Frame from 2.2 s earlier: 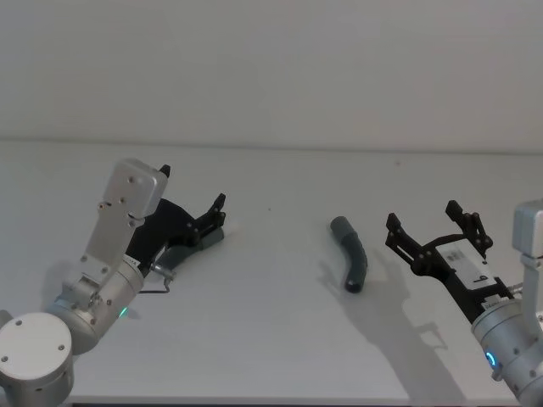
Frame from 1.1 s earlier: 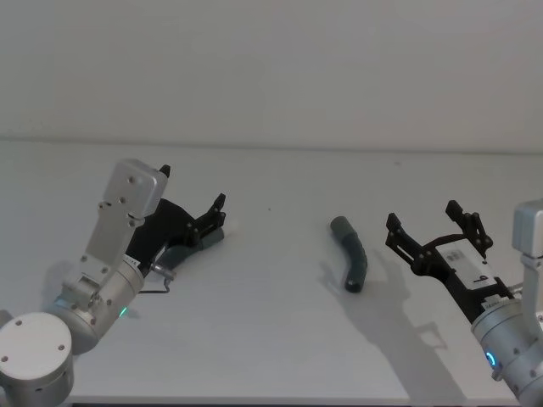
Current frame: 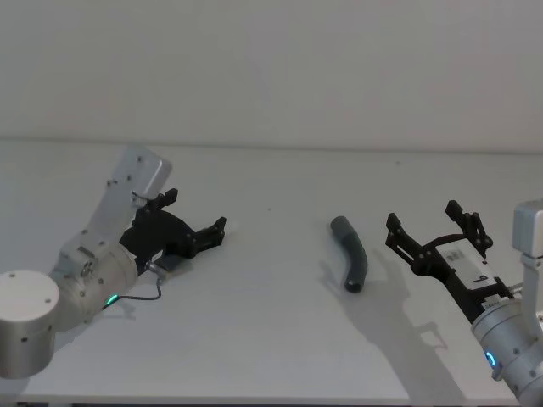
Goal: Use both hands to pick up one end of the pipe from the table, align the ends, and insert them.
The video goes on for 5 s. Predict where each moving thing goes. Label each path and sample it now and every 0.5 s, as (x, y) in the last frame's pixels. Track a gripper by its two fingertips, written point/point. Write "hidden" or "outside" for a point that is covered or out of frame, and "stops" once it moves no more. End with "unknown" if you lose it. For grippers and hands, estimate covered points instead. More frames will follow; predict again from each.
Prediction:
robot's left gripper: (175, 189)/(221, 218) (182, 190)/(225, 219) (179, 190)/(220, 219) (167, 191)/(207, 221) (168, 194)/(206, 224) (176, 199)/(212, 229) (182, 204)/(217, 232) (186, 208)/(221, 235) (190, 212)/(225, 239) (190, 214)/(226, 240) (195, 221)/(229, 247)

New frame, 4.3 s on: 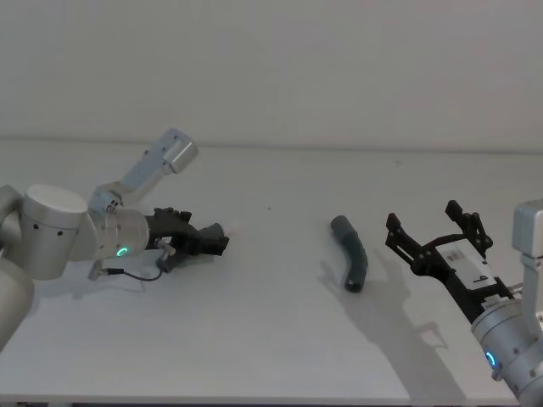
robot's left gripper: (190, 213)/(226, 239) (194, 218)/(228, 244) (200, 226)/(228, 247) (207, 233)/(220, 243) stops
robot's right gripper: (394, 221)/(451, 208) (394, 221)/(451, 208) (394, 221)/(451, 208) (394, 221)/(451, 208) (389, 206)/(444, 192) (370, 198)/(419, 180) (356, 206)/(400, 186) (349, 222)/(391, 201) (342, 237)/(383, 215) (334, 245)/(374, 224) (330, 252)/(370, 232)

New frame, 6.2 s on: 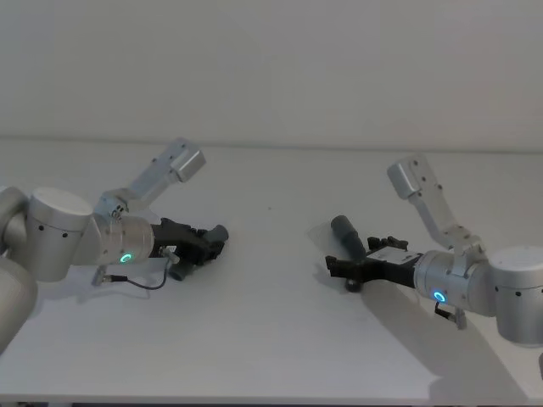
gray hose with white connector: (201, 249) (201, 249) (201, 249) (201, 249) (202, 246) (205, 237) (210, 227) (210, 223) (211, 222) (211, 226) (209, 229)
gray corrugated hose: (353, 251) (351, 252) (343, 255) (343, 258) (343, 248) (349, 220) (361, 196) (361, 212) (354, 233) (343, 249) (336, 255)
robot's left gripper: (207, 234)/(220, 243) (207, 234)/(220, 243) (207, 234)/(220, 243) (207, 234)/(220, 243) (208, 234)/(220, 244) (212, 220)/(224, 232) (220, 213)/(230, 226) (222, 211)/(230, 227) (226, 209)/(232, 226) (228, 215)/(232, 233) (228, 219)/(230, 238)
robot's right gripper: (332, 263)/(372, 245) (332, 266)/(368, 249) (340, 262)/(358, 253) (344, 261)/(355, 255) (344, 258)/(355, 252) (346, 225)/(358, 219) (363, 197)/(375, 191) (369, 211)/(381, 203) (358, 241)/(367, 230) (346, 258)/(353, 245) (339, 263)/(345, 249)

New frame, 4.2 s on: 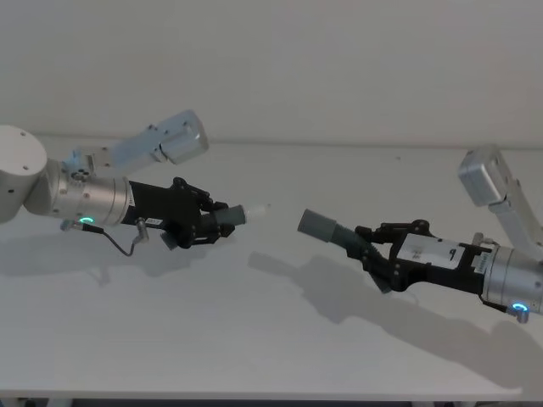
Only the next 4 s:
gray hose with white connector: (212, 223) (210, 228) (209, 229) (211, 229) (213, 225) (216, 223) (219, 223) (221, 225) (224, 226)
gray corrugated hose: (349, 243) (339, 253) (334, 256) (332, 259) (328, 257) (327, 253) (328, 249) (330, 244) (329, 241)
robot's left gripper: (227, 210)/(232, 228) (228, 217)/(232, 236) (228, 219)/(230, 238) (230, 216)/(232, 235) (232, 212)/(234, 231) (235, 209)/(236, 228) (238, 210)/(239, 229) (239, 211)/(240, 231) (243, 213)/(244, 232)
robot's right gripper: (353, 250)/(360, 238) (343, 260)/(350, 247) (338, 263)/(344, 250) (334, 264)/(340, 250) (331, 261)/(336, 248) (329, 257)/(335, 244) (330, 254)/(336, 241) (331, 249)/(338, 236) (332, 245)/(338, 233)

